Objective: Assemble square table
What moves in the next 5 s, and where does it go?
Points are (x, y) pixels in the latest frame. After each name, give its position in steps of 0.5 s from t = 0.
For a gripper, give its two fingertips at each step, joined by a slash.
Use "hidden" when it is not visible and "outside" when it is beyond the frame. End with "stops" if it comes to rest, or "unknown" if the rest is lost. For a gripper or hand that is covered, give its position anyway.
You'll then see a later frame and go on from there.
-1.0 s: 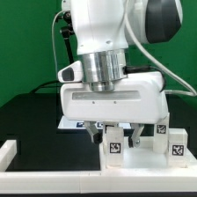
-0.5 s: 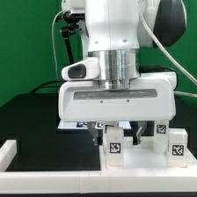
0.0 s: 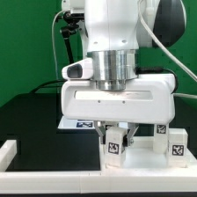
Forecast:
gripper: (109, 144)/(124, 146) (113, 141)/(119, 145) (113, 142)/(122, 147) (99, 144)/(129, 147) (95, 145)/(131, 143) (106, 144)/(121, 145) (112, 140)/(118, 144) (118, 140)/(117, 146) (109, 141)/(129, 151) (92, 145)/(127, 147) (102, 146)/(117, 148)

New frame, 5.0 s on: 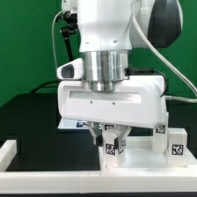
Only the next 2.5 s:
gripper: (102, 146)/(117, 148) (104, 144)/(111, 148) (107, 143)/(105, 149) (111, 143)/(103, 148) (113, 142)/(101, 149) (121, 119)/(101, 129)

